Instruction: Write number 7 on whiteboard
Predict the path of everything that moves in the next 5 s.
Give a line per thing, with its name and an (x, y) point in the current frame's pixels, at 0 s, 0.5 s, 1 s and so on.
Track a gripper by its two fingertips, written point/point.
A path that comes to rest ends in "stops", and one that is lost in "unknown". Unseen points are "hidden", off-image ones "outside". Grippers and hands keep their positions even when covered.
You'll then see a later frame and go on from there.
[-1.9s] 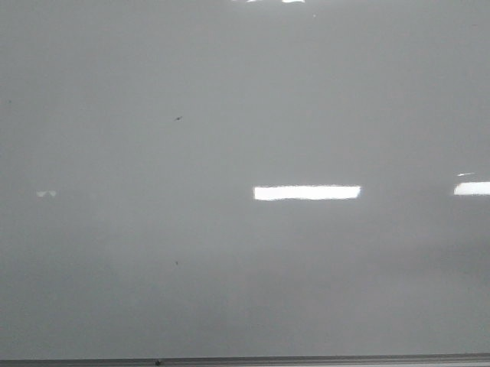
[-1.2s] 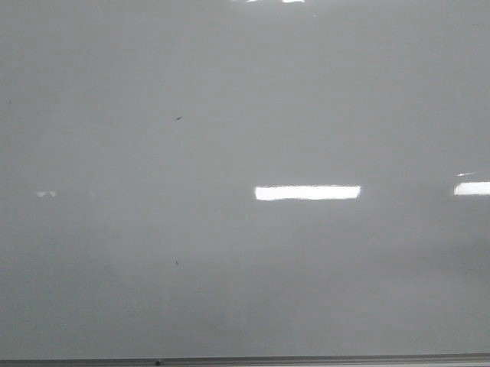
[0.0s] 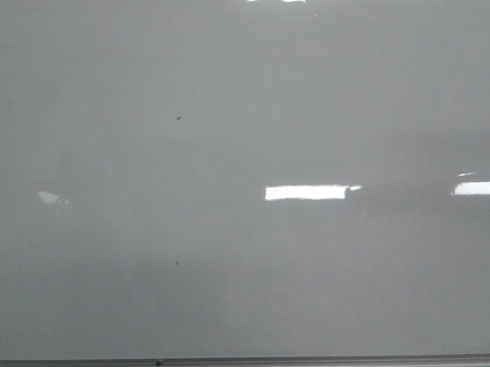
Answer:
black whiteboard marker with taped red piece: hidden hidden hidden hidden hidden hidden hidden hidden (126, 63) (107, 34) (95, 15)
robot's left gripper: outside outside outside outside outside outside outside outside (102, 188)/(104, 202) (111, 80)/(112, 95) (111, 78)/(112, 93)
robot's right gripper: outside outside outside outside outside outside outside outside (449, 48)/(483, 31) (150, 12)/(212, 10) outside

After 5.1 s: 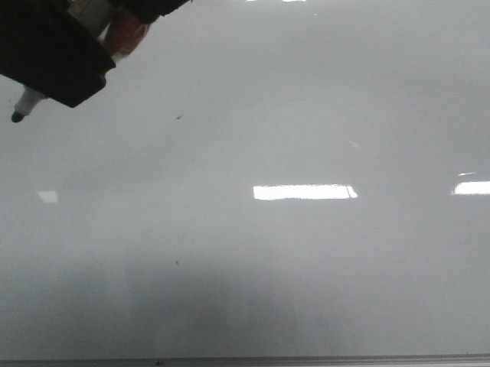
black whiteboard marker with taped red piece: (95, 15) (96, 19) (276, 63) (270, 53) (264, 42) (268, 65) (271, 88) (241, 111) (186, 117) (72, 63) (46, 52)
robot's left gripper: (111, 78)/(112, 93) (108, 80)/(109, 97) (86, 25)/(90, 77) outside outside outside outside outside outside (9, 68)/(12, 128) (59, 140)/(65, 186)
robot's right gripper: outside outside (272, 50)/(285, 49) (335, 25)/(352, 27) (271, 28)/(288, 30) (187, 95)/(202, 95) (275, 85)/(289, 86) (260, 181)/(274, 179) (206, 61)/(218, 64) (109, 61)/(125, 56) (64, 46)/(80, 38)

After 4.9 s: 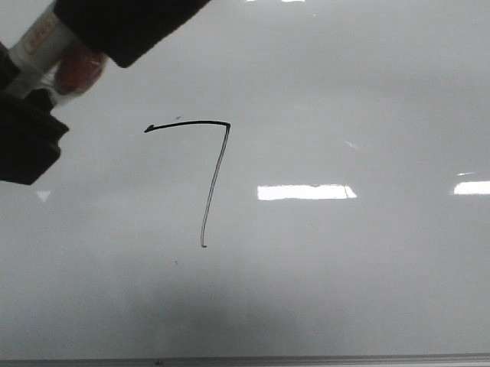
black whiteboard marker with taped red piece: (41, 47) (61, 66) (70, 68) hidden hidden hidden hidden hidden hidden hidden hidden
robot's left gripper: (59, 139)/(65, 187) (65, 142)/(68, 160) (63, 153)/(66, 171) outside outside outside outside outside outside stops
robot's right gripper: (50, 36)/(69, 30) (71, 54)/(86, 45) (25, 5)/(101, 2) outside outside outside stops

